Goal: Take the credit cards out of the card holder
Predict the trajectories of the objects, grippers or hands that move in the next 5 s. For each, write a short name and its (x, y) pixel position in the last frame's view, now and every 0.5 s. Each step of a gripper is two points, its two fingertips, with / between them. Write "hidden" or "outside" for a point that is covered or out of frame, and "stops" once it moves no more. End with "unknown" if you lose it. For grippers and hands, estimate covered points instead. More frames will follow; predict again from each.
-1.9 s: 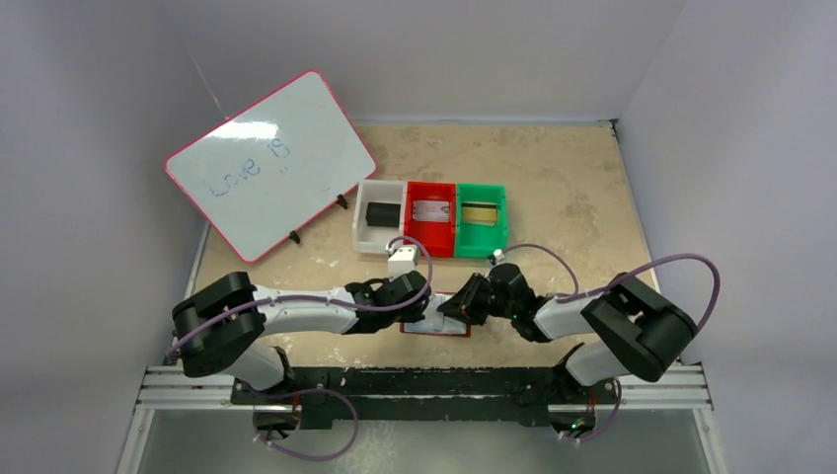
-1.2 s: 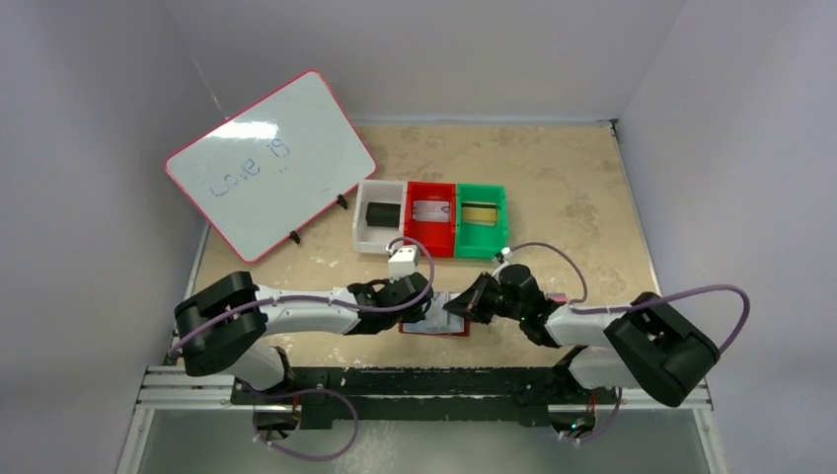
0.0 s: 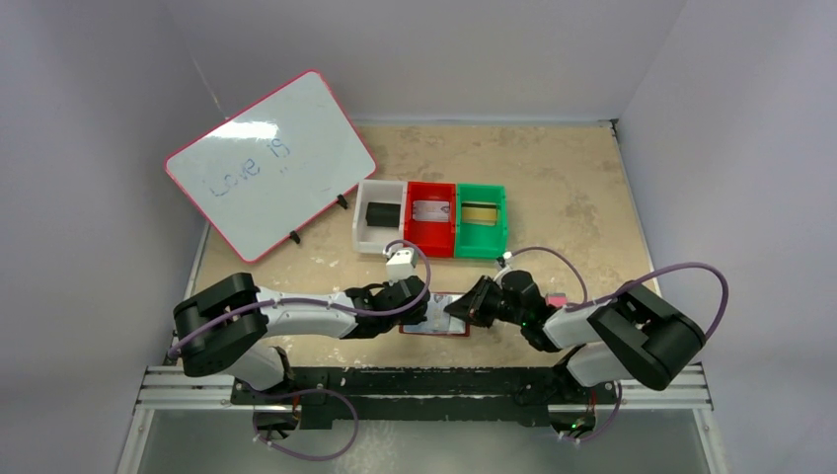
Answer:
silver credit card: (451, 313) (450, 313) (447, 313) (447, 291) (454, 254) hidden hidden hidden hidden hidden hidden
robot's left gripper: (424, 309)/(424, 309) (424, 309)/(424, 309) (419, 308)/(419, 308) (406, 301)/(412, 301) (374, 273)/(391, 270) (320, 251)/(345, 243) (299, 252)/(325, 244) (273, 254)/(301, 242) stops
robot's right gripper: (444, 308)/(446, 310) (440, 309)/(441, 310) (442, 311)/(442, 311) (450, 287)/(450, 287) (456, 226)/(456, 226) (439, 207)/(439, 207) (430, 203)/(430, 203) (427, 207)/(427, 207) (426, 199)/(426, 199) stops

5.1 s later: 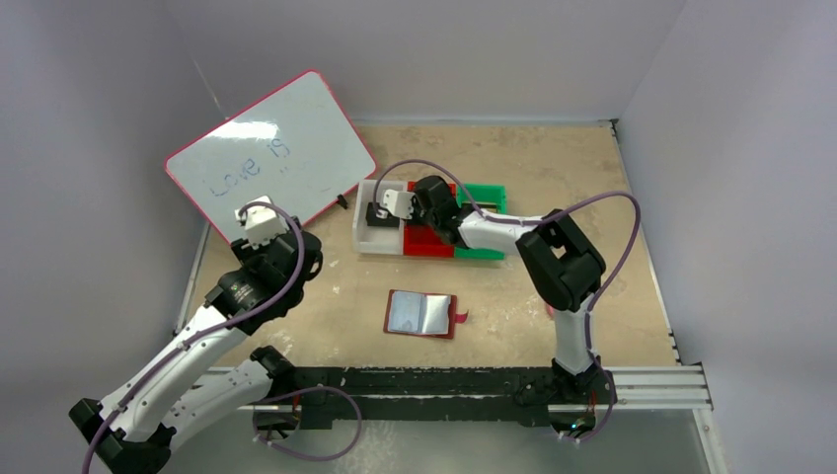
robot's right gripper: (426, 204)/(428, 198) (428, 208)/(431, 196) (427, 212)/(431, 195) (425, 209)/(431, 191) (424, 186)/(446, 169) (424, 265)/(435, 262) (399, 297)/(424, 292) (393, 304)/(418, 300) (395, 306)/(420, 303) (398, 305)/(412, 304) (397, 304)/(408, 302)

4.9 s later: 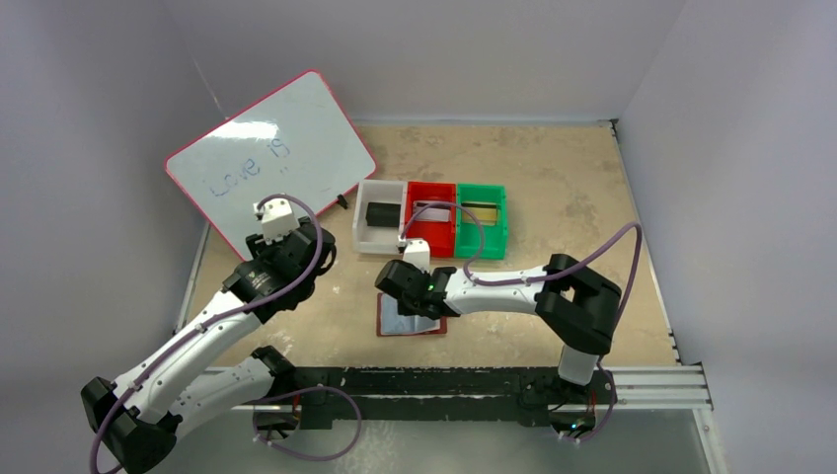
robot's left gripper: (276, 255)/(303, 244) (275, 255)/(302, 244) (271, 254)/(299, 242) (272, 254)/(299, 242) (273, 254)/(300, 243) (313, 268)/(338, 258) (373, 287)/(392, 278) (391, 306)/(408, 298) (397, 308)/(404, 303) (400, 309)/(403, 307) (416, 310)/(421, 308)
robot's right gripper: (400, 304)/(405, 303) (386, 304)/(412, 300) (384, 306)/(410, 303) (387, 305)/(403, 303) (395, 303)/(397, 303) (403, 303)/(403, 303) (403, 303)/(403, 303) (403, 303)/(403, 303) (400, 301)/(406, 302) (412, 286)/(420, 288) (439, 275)/(452, 280)

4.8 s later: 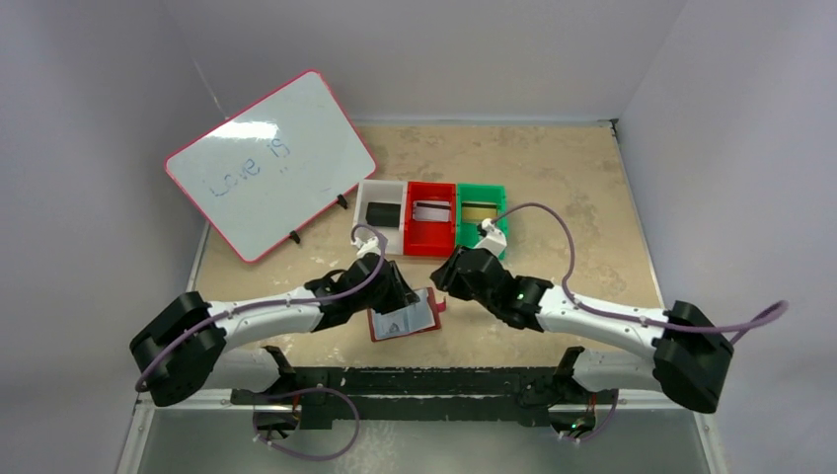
robot's left gripper: (413, 301)/(418, 299) (422, 313)/(432, 310) (419, 295)/(436, 290) (372, 292)/(390, 284) (376, 307)/(388, 303) (382, 317)/(391, 315) (381, 316)/(387, 316) (389, 312)/(395, 311) stops
robot's right gripper: (432, 274)/(442, 278) (450, 287)/(461, 292) (449, 285)/(460, 290) (429, 291)/(439, 293) (403, 310)/(409, 310) stops

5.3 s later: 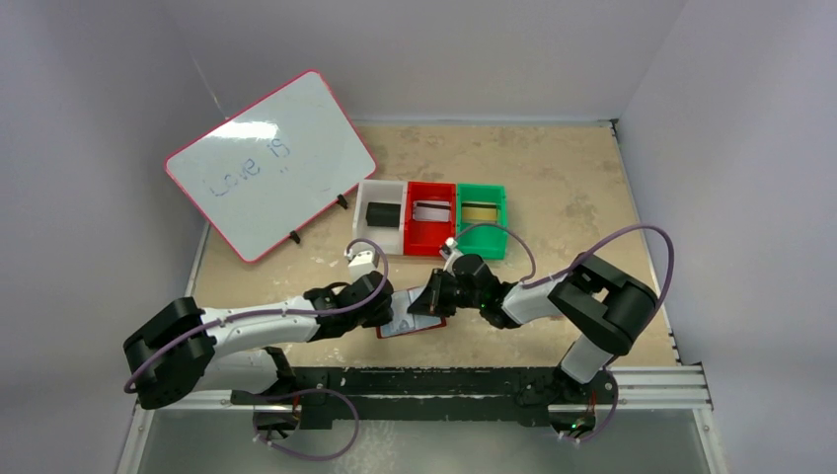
robot's left gripper: (388, 312)/(391, 312) (389, 311)/(391, 311) (388, 311)/(389, 310) (382, 311)/(382, 311) (401, 287)/(406, 286) (401, 307)/(403, 306) stops
robot's right gripper: (406, 310)/(406, 310) (408, 312)/(409, 312) (411, 312)/(411, 312) (415, 308)/(415, 308) (415, 308)/(415, 308) (417, 309)/(417, 309) (418, 307)/(418, 307) (425, 306)/(425, 306) (415, 301)/(420, 303) (415, 306)/(418, 307) (415, 308)/(416, 309)

